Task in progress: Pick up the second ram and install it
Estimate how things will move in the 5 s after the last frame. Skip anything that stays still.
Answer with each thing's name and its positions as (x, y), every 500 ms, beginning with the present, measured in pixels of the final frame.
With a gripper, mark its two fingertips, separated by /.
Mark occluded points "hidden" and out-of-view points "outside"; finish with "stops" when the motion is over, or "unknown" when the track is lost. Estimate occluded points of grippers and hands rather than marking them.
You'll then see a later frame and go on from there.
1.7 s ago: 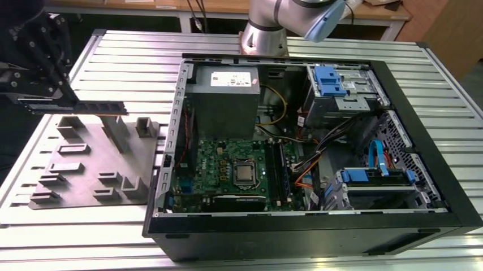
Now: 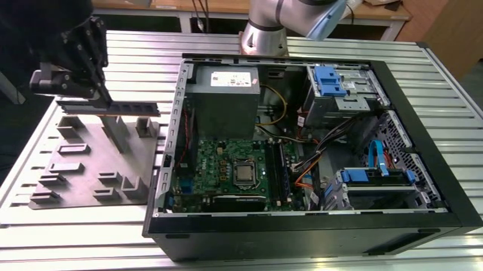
blue RAM stick: (108, 108) (119, 108) (130, 109) (141, 109) (154, 109) (167, 109) (178, 110) (190, 110) (201, 110) (213, 111) (224, 111)
gripper: (105, 104)/(105, 104) (116, 105)/(116, 105) (128, 105)/(128, 105) (140, 105)/(140, 105) (153, 106)/(153, 106) (165, 106)/(165, 106) (177, 107)/(177, 107) (189, 107)/(189, 107) (200, 107)/(200, 107) (212, 108)/(212, 108) (223, 108)/(223, 108)

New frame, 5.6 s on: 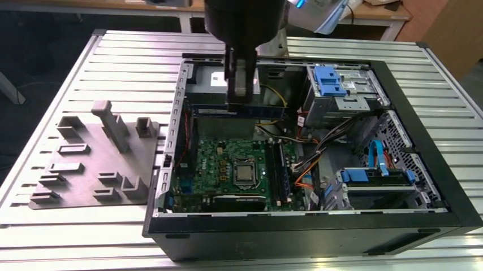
blue RAM stick: (239, 111) (247, 112) (255, 112) (263, 113) (263, 115) (263, 117) (263, 120) (263, 122) stops
gripper: (237, 108)/(237, 108) (248, 109)/(248, 109) (259, 109)/(259, 109) (262, 109)/(262, 109) (262, 110)/(262, 110) (261, 114)/(261, 114) (261, 117)/(261, 117) (261, 119)/(261, 119) stops

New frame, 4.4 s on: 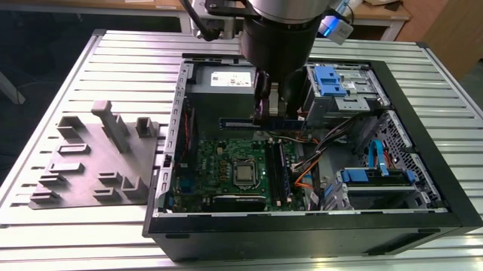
blue RAM stick: (263, 124) (263, 125) (263, 127) (262, 129) (262, 131) stops
gripper: (261, 122)/(261, 122) (261, 122)/(261, 122) (262, 124)/(262, 124) (261, 126)/(261, 126) (261, 129)/(261, 129) stops

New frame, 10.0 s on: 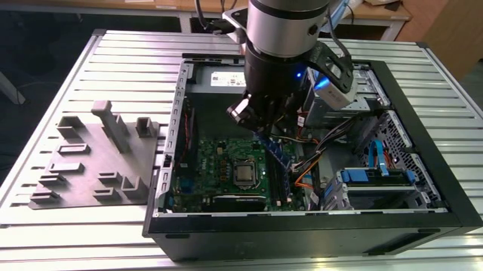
blue RAM stick: (267, 139) (267, 140) (267, 141) (267, 141) (266, 142) (266, 142) (266, 143) (268, 143) (269, 144) (272, 144) (275, 145)

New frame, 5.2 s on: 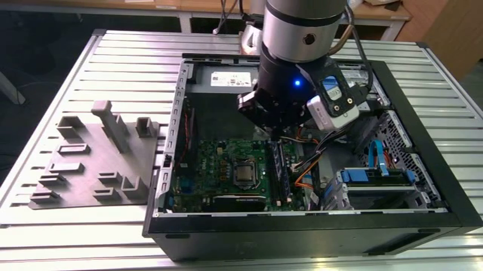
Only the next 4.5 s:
blue RAM stick: (276, 145) (279, 147) (280, 150) (281, 153) (283, 155) (283, 157) (283, 160) (283, 163) stops
gripper: (275, 136)/(275, 136) (279, 137)/(279, 137) (280, 139)/(280, 139) (281, 142)/(281, 142) (283, 144)/(283, 144) (283, 146)/(283, 146) (283, 149)/(283, 149) (282, 152)/(282, 152) (281, 154)/(281, 154) (281, 156)/(281, 156)

